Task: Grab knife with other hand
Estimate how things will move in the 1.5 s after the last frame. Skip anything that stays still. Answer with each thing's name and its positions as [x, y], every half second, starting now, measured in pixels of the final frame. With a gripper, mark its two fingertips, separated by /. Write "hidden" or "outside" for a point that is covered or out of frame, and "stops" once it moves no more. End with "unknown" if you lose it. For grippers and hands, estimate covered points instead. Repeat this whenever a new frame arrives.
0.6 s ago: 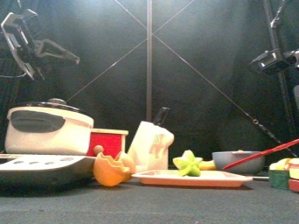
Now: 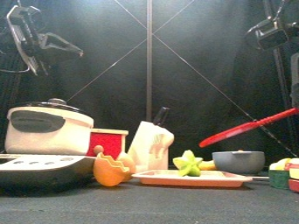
red plastic knife: [248, 127] [201, 78] [189, 75] [177, 72]
left gripper: [83, 52]/[81, 56] [110, 42]/[109, 56] [123, 51]/[121, 65] [136, 61]/[133, 74]
right gripper: [297, 108]/[296, 111] [235, 72]/[237, 77] [221, 70]/[223, 76] [207, 69]/[209, 74]

